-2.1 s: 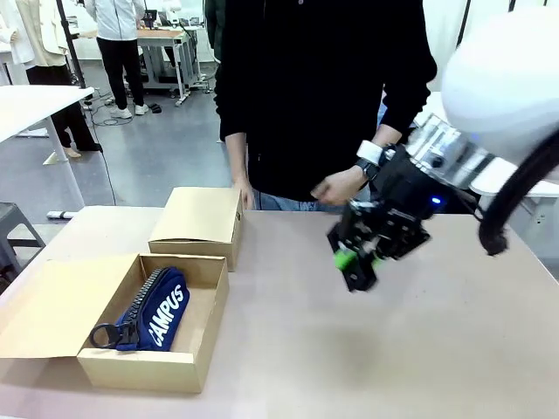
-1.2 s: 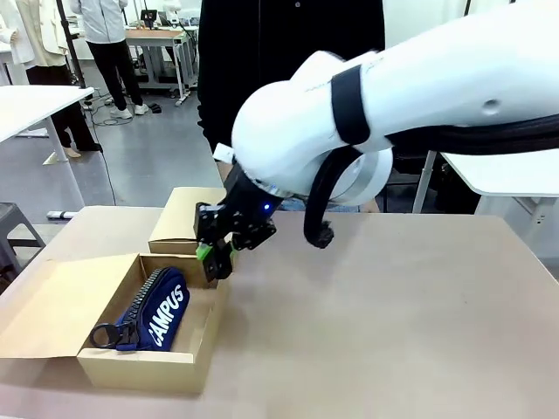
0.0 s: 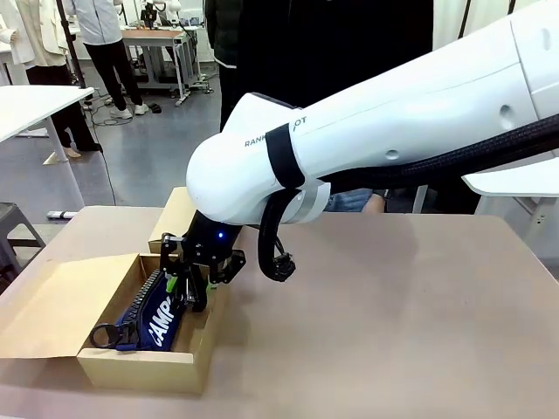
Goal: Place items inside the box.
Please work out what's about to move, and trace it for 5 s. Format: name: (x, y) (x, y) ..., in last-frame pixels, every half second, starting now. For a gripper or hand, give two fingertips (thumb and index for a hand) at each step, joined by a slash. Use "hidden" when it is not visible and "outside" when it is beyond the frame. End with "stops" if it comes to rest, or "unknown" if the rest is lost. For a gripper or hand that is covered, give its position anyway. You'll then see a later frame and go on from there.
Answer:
black stapler: (192, 290) (193, 326) stops
human hand on the left: outside outside outside outside outside (284, 223)/(276, 236) (282, 224)/(274, 237) (279, 224)/(271, 237) (274, 224)/(266, 237) (269, 223)/(261, 236) (266, 223)/(258, 236)
human hand on the right: (361, 221)/(366, 233) (380, 222)/(385, 234) (379, 222)/(384, 234) (381, 223)/(386, 235) (383, 224)/(389, 236) (385, 224)/(390, 237) (383, 225)/(388, 237) (380, 225)/(385, 237) (376, 225)/(381, 237) (372, 224)/(377, 236) (369, 223)/(374, 236)
robot's left gripper: outside outside outside outside outside outside outside outside (34, 166)/(42, 184) (56, 173)/(58, 163) (57, 195)/(64, 180)
robot's right gripper: (207, 294)/(165, 285) (210, 292)/(162, 281) (225, 282)/(178, 268) (361, 256)/(343, 219) (447, 255)/(461, 212) (444, 258)/(457, 216) stops

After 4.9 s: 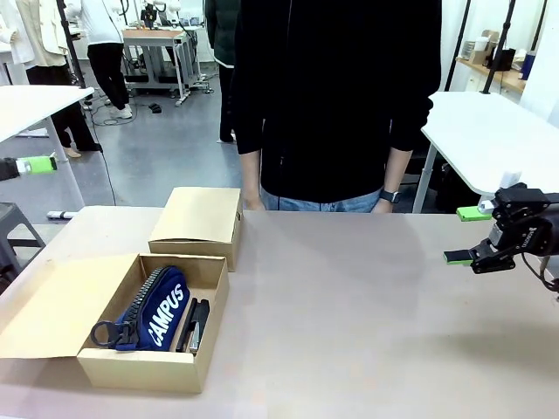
robot's left gripper: (55, 176)/(60, 169) (19, 255)/(34, 224) (6, 267)/(16, 234) (11, 282)/(21, 250) (17, 309)/(30, 279) (27, 310)/(41, 281) (13, 310)/(27, 278) (23, 304)/(41, 270) (34, 310)/(57, 276) (23, 279)/(51, 245) (16, 272)/(49, 238)

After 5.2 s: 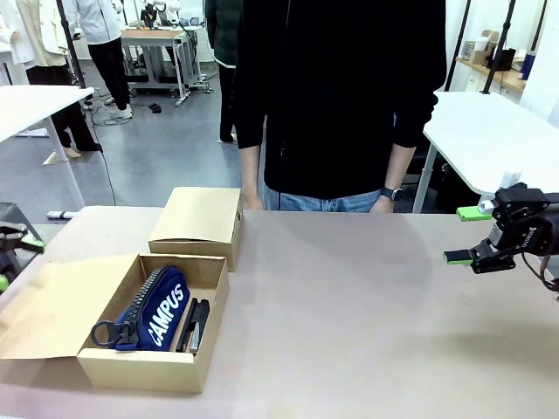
cardboard box with hinged lid: (122, 319) (121, 320) (122, 319) (120, 313) (118, 308) (120, 299) (131, 302) (149, 314) (156, 320) stops
robot's left gripper: (9, 288)/(45, 254) outside/(30, 321) (0, 355)/(36, 321) (30, 336)/(68, 303) (42, 306)/(77, 273) (18, 259)/(55, 224) (58, 277)/(109, 236) (105, 355)/(156, 310) (109, 363)/(155, 321) (109, 366)/(152, 324) (55, 319)/(100, 282)

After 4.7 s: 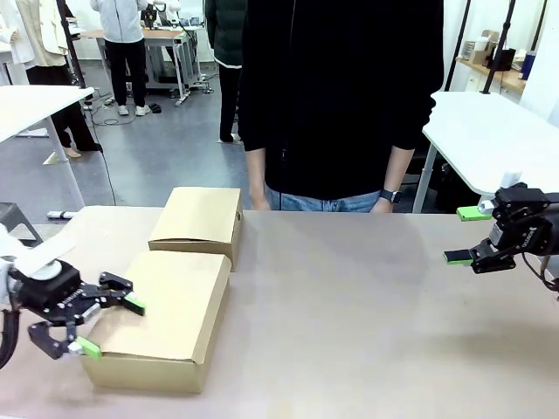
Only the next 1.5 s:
robot's left gripper: (100, 357)/(142, 315) (30, 291)/(73, 270) (33, 278)/(65, 290) (34, 276)/(65, 288)

